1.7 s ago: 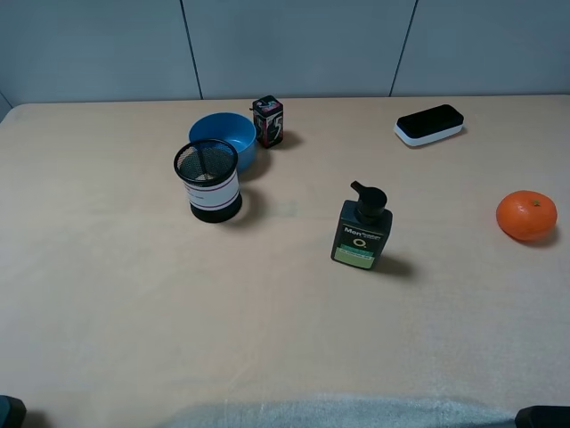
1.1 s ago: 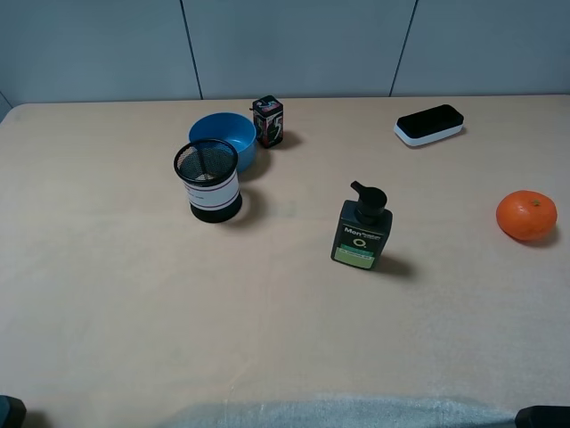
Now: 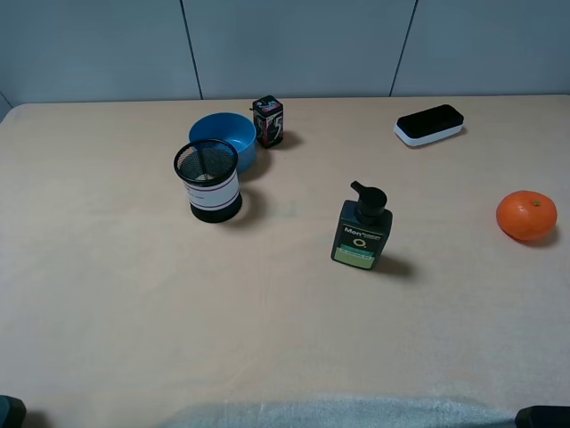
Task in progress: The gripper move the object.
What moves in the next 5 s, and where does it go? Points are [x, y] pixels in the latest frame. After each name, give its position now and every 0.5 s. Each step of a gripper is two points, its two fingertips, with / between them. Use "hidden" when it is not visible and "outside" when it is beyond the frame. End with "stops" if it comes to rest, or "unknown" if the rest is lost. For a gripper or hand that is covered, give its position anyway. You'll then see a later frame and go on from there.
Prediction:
black robot gripper: outside outside outside [523, 217]/[566, 220] [493, 184]/[552, 181] [459, 182]/[516, 172] [419, 209]/[460, 189] [381, 235]/[406, 205] [370, 241]/[393, 208] [361, 250]/[382, 215] [356, 257]/[376, 221]

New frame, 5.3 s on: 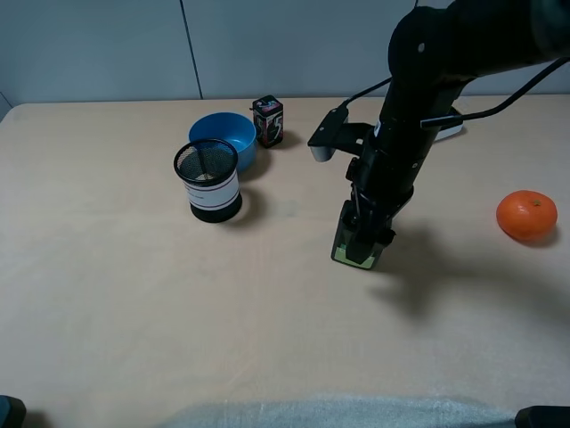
dark pump bottle with green label: [362, 230] [362, 230] [362, 230] [363, 229] [366, 213] [375, 160] [412, 135] [429, 120] [445, 106] [460, 97] [468, 111]
black robot gripper: [354, 260]/[372, 224] [353, 257]/[370, 222] [361, 248]/[370, 225] [367, 240]/[372, 222] [369, 219]/[375, 204] [378, 161]/[386, 150] [413, 136]/[424, 127] [429, 121]/[441, 113] [445, 106]/[458, 99] [459, 96]/[473, 91] [465, 109]/[480, 103]

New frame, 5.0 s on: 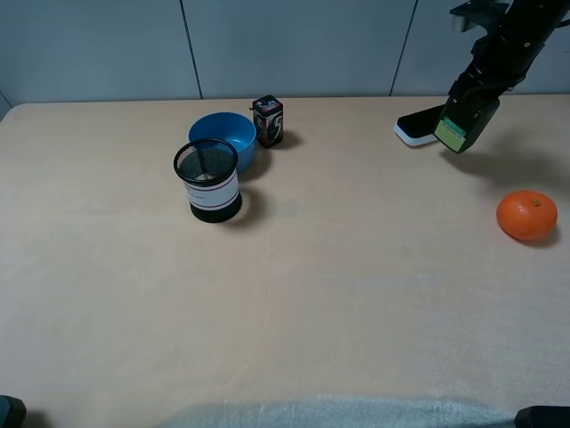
dark pump bottle with green label: [468, 112] [470, 120] [471, 121] [471, 121] [469, 121] [467, 125] [463, 131] stops
black robot gripper: [466, 110]/[481, 104] [466, 117]/[482, 112] [468, 118]/[484, 113] [468, 118]/[484, 113] [466, 118]/[482, 113] [463, 123]/[480, 117] [457, 127]/[482, 118] [449, 128]/[491, 116] [452, 127]/[499, 113] [460, 91]/[512, 76] [491, 44]/[555, 32]

